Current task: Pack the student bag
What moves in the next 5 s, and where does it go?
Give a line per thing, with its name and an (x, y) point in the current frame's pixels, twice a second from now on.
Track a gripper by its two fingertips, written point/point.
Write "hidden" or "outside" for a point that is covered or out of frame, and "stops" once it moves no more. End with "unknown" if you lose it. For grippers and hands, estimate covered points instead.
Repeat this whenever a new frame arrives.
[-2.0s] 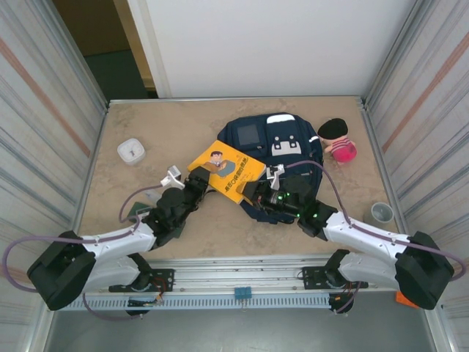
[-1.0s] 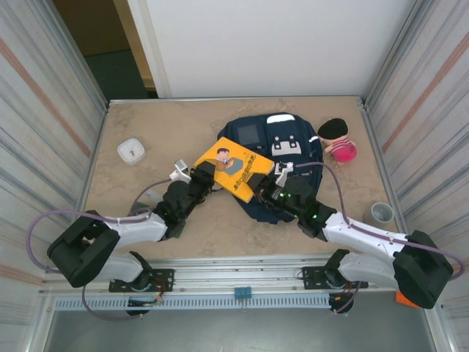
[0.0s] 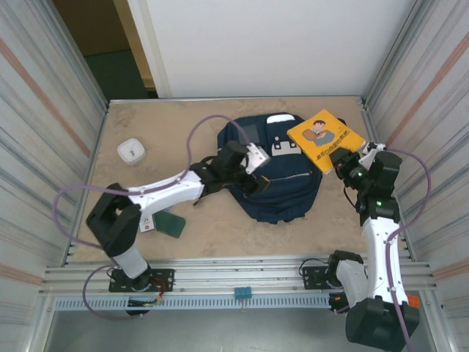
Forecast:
yellow picture book: (325, 139) (328, 149) (328, 151) (327, 152) (330, 156) (326, 161) (296, 164) (266, 167) (247, 161) (234, 153) (229, 154)
navy blue backpack: (271, 166) (271, 166) (270, 163) (264, 163) (248, 166) (237, 165) (235, 166) stops
left gripper: (267, 182)/(265, 188) (281, 192)/(277, 197) (279, 190)/(277, 194) (272, 189)/(270, 191) (255, 180)/(254, 183) (244, 164)/(243, 167) (242, 155)/(241, 159) (240, 147)/(239, 151) (241, 143)/(239, 146) (241, 141)/(240, 145) (238, 140)/(237, 143)
right gripper: (333, 151)/(335, 155) (334, 158)/(336, 163) (334, 161)/(335, 165) (333, 163)/(335, 167) (335, 168)/(337, 173) (328, 176)/(330, 180) (302, 177)/(303, 181) (275, 178)/(276, 183) (252, 171)/(254, 176) (241, 164)/(243, 168) (238, 166)/(238, 172)

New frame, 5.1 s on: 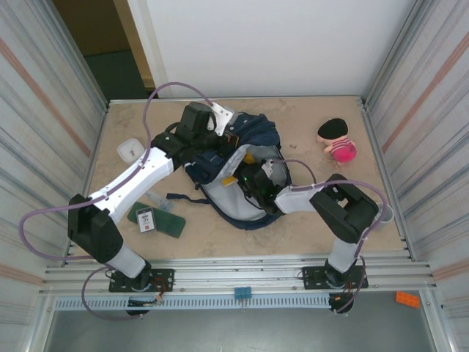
navy blue backpack: (237, 169) (237, 169) (236, 168) (235, 168) (237, 168) (237, 168) (239, 160) stops
left gripper: (237, 139)/(236, 143) (237, 143)/(235, 147) (247, 171)/(245, 176) (255, 182)/(252, 188) (218, 171)/(217, 179) (201, 175)/(202, 183) (199, 175)/(200, 181) (203, 186)/(208, 193) (206, 185)/(211, 192) (207, 183)/(211, 188) (214, 188)/(218, 192)
right gripper: (238, 167)/(237, 174) (255, 162)/(252, 170) (280, 168)/(276, 175) (279, 176)/(276, 184) (248, 214)/(248, 221) (243, 226)/(243, 230) (261, 203)/(262, 207) (269, 195)/(270, 198) (271, 191)/(271, 195) (271, 190)/(272, 194) (266, 192)/(267, 196)

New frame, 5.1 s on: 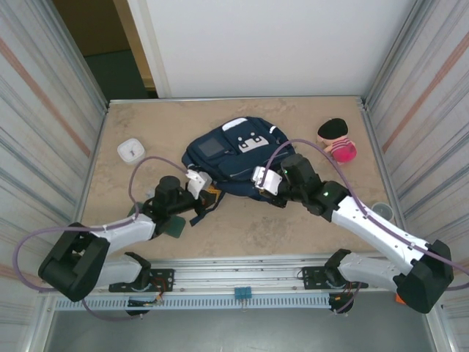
navy blue backpack: (239, 158) (236, 159) (236, 163) (237, 167) stops
left gripper: (215, 190)/(220, 194) (229, 200)/(233, 205) (228, 208)/(232, 212) (228, 216)/(232, 219) (244, 220)/(248, 225) (246, 225)/(250, 231) (231, 221)/(231, 227) (234, 215)/(234, 220) (238, 216)/(239, 219) stops
right gripper: (265, 193)/(266, 197) (251, 196)/(252, 199) (262, 199)/(261, 204) (273, 202)/(270, 209) (268, 203)/(265, 210) (267, 202)/(265, 210) (266, 209)/(265, 218) (262, 213)/(262, 222) (261, 216)/(262, 225) (252, 215)/(253, 222) (253, 210)/(254, 215)

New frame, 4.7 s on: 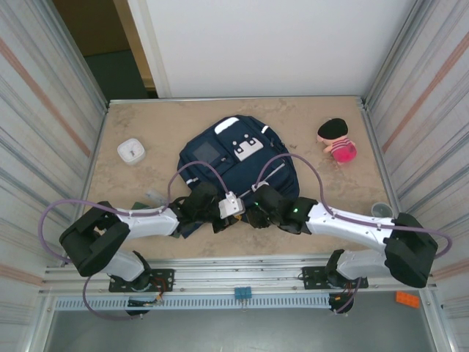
navy blue backpack: (239, 169) (239, 169) (238, 170) (238, 170) (237, 171) (236, 171) (236, 171) (234, 169) (230, 166) stops
left gripper: (240, 216)/(241, 219) (240, 215)/(241, 218) (239, 215)/(240, 218) (237, 212)/(237, 216) (234, 205)/(233, 212) (230, 204)/(230, 211) (225, 207)/(226, 212) (214, 200)/(215, 204) (206, 192)/(208, 197) (215, 200)/(219, 206) (218, 204)/(221, 209)
right gripper: (247, 213)/(248, 219) (256, 208)/(258, 213) (255, 208)/(257, 214) (261, 208)/(263, 214) (272, 208)/(273, 214) (274, 208)/(276, 215) (271, 210)/(273, 215) (260, 213)/(261, 218) (243, 216)/(245, 221) (240, 216)/(241, 221) (238, 216)/(239, 221)

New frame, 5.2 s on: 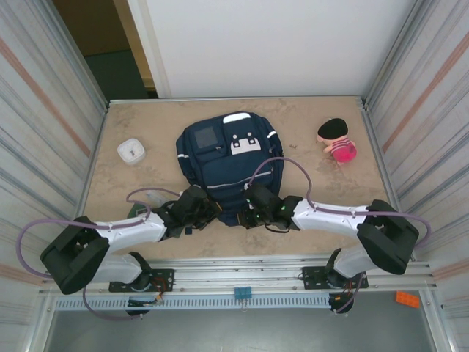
navy blue backpack: (231, 166) (229, 166) (228, 168) (228, 171) (227, 174) (225, 177) (224, 180) (214, 185) (219, 186) stops
left gripper: (218, 205)/(221, 210) (206, 197)/(210, 204) (219, 201)/(222, 207) (231, 206)/(234, 211) (240, 209)/(242, 213) (235, 207)/(237, 211) (230, 205)/(231, 208) (224, 208)/(224, 210) (225, 209)/(226, 215) (219, 187)/(227, 220) (221, 195)/(225, 207)
right gripper: (237, 216)/(239, 221) (254, 204)/(255, 211) (254, 205)/(256, 213) (255, 207)/(256, 214) (256, 207)/(258, 214) (262, 201)/(263, 207) (268, 196)/(268, 200) (266, 183)/(266, 187) (276, 172)/(274, 180) (269, 196)/(267, 204) (267, 197)/(266, 205)

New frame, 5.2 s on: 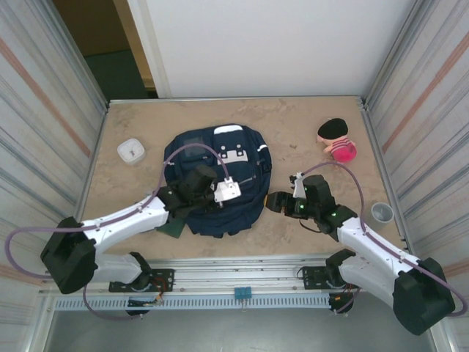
navy blue backpack: (218, 180) (217, 181) (216, 182) (215, 183) (229, 189) (234, 191) (234, 191) (233, 189) (231, 188) (230, 186) (226, 188)
left gripper: (222, 198)/(224, 202) (223, 193)/(224, 197) (223, 188)/(224, 192) (224, 183)/(224, 186) (224, 193)/(224, 196) (224, 196)/(224, 200) (226, 190)/(226, 206) (229, 185)/(229, 210) (230, 189)/(230, 204) (232, 194)/(232, 199) (227, 190)/(226, 198)
right gripper: (267, 197)/(265, 205) (262, 200)/(260, 208) (256, 203)/(255, 211) (251, 206)/(249, 214) (267, 186)/(273, 199) (264, 180)/(274, 196) (260, 183)/(266, 196) (260, 186)/(263, 194) (264, 184)/(265, 191) (268, 182)/(268, 188) (267, 187)/(267, 194)

